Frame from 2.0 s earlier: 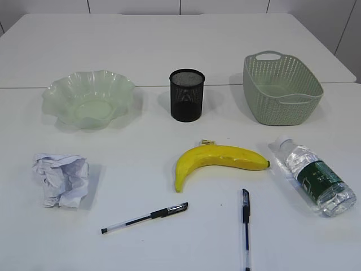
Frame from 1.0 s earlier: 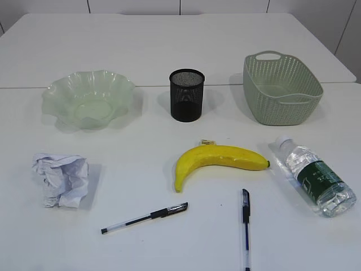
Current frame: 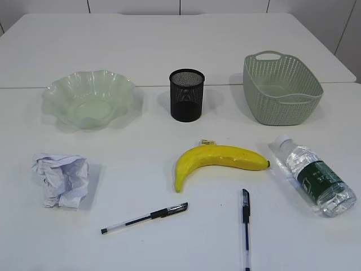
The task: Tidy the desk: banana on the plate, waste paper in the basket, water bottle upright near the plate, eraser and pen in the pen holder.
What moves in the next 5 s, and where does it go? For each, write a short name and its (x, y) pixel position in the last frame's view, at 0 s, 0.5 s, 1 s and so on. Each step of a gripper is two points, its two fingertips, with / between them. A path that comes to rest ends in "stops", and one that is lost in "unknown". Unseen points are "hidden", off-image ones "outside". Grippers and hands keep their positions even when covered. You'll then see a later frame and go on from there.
robot's left gripper: outside outside outside outside outside outside outside (11, 68)/(37, 74) (99, 88)/(117, 106) (148, 112)/(163, 132) (173, 129)/(187, 150)

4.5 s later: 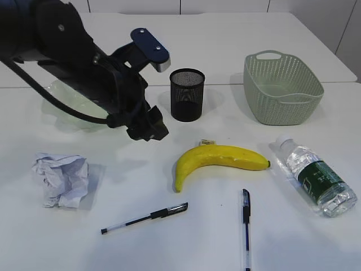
yellow banana: (218, 160) (218, 160) (218, 160) (220, 161) (223, 157) (216, 119) (161, 61) (110, 52) (99, 71) (95, 80) (94, 87)
robot's left gripper: (150, 112)/(165, 132) (173, 130)/(188, 150) (195, 144)/(209, 161) (200, 158)/(212, 172) (204, 157)/(211, 166) (206, 112)/(213, 120) (139, 64)/(149, 69) (88, 51)/(99, 53) (84, 80)/(94, 81) (81, 88)/(91, 89) (79, 91)/(91, 92)

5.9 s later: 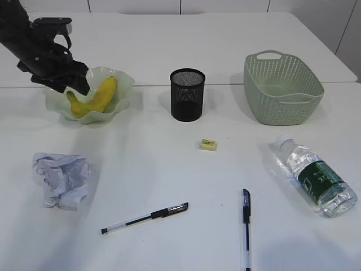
crumpled white paper: (63, 179) (63, 179) (63, 179) (63, 179) (63, 179) (63, 179) (63, 179) (63, 179) (63, 179) (63, 176) (53, 161)
robot's left gripper: (71, 89)/(90, 91) (59, 71)/(80, 72) (40, 75)/(63, 76) (26, 72)/(50, 73) (18, 124)/(44, 124) (33, 163)/(59, 162) (36, 167)/(63, 166) (50, 177)/(76, 176) (45, 182)/(69, 182) (50, 182)/(52, 182) (37, 157)/(37, 157)

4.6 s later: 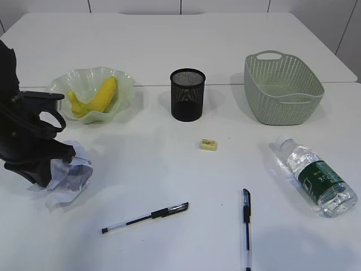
crumpled white paper: (63, 174) (50, 157) (76, 129) (104, 121) (132, 113) (148, 106) (147, 106) (148, 106) (146, 105) (144, 106) (142, 107)
robot's left gripper: (47, 182)/(47, 182) (34, 147)/(34, 147) (56, 117)/(56, 117) (95, 93)/(95, 93) (120, 97)/(120, 97) (123, 92)/(123, 92) stops
robot's right gripper: outside outside outside outside (332, 111)/(353, 99) (304, 92)/(324, 80) (265, 102)/(287, 83) (208, 131)/(231, 107) (172, 118)/(196, 98) (165, 119)/(186, 102) (171, 105)/(172, 104)

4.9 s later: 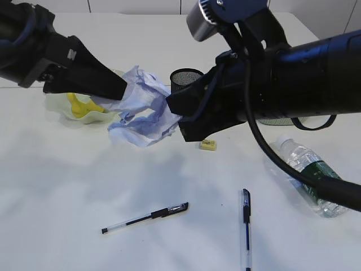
crumpled white paper: (142, 107) (142, 109) (143, 112) (143, 112) (154, 104) (195, 82) (236, 58) (269, 35) (283, 28) (290, 27) (290, 33)
robot's left gripper: (123, 90)/(123, 90) (123, 92)/(123, 92) (119, 89)/(125, 89) (107, 82)/(124, 83) (84, 66)/(102, 71) (74, 74)/(93, 80) (58, 76)/(80, 84) (32, 72)/(58, 79) outside/(19, 68) outside/(23, 72) outside/(28, 71)
robot's right gripper: (170, 104)/(175, 101) (171, 106)/(171, 106) (170, 108)/(170, 108) (170, 108)/(170, 108) (179, 102)/(179, 102) (223, 82)/(223, 82) (262, 60)/(262, 60) (297, 40)/(297, 39) (307, 37)/(307, 37) (311, 32)/(311, 32) (318, 34)/(318, 34)

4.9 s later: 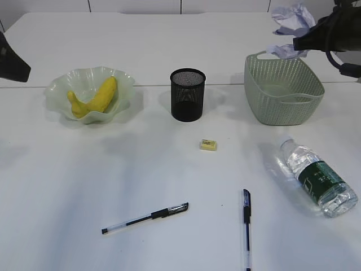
crumpled white paper: (292, 32) (285, 37) (282, 64) (281, 95) stops
robot's left gripper: outside/(28, 73) outside/(27, 70) outside/(25, 71) outside/(25, 71) outside/(24, 78) outside/(23, 82) outside/(18, 86) outside/(12, 83) outside/(9, 84) outside/(9, 81) outside/(9, 80)
robot's right gripper: (315, 34)/(315, 34) (306, 39)/(306, 39) (303, 47)/(303, 47) (301, 48)/(317, 44) (294, 50)/(311, 44) (315, 45)/(333, 35) (320, 46)/(342, 32) (313, 86)/(335, 70) (284, 142)/(300, 125) (308, 143)/(326, 126) (341, 142)/(349, 117)

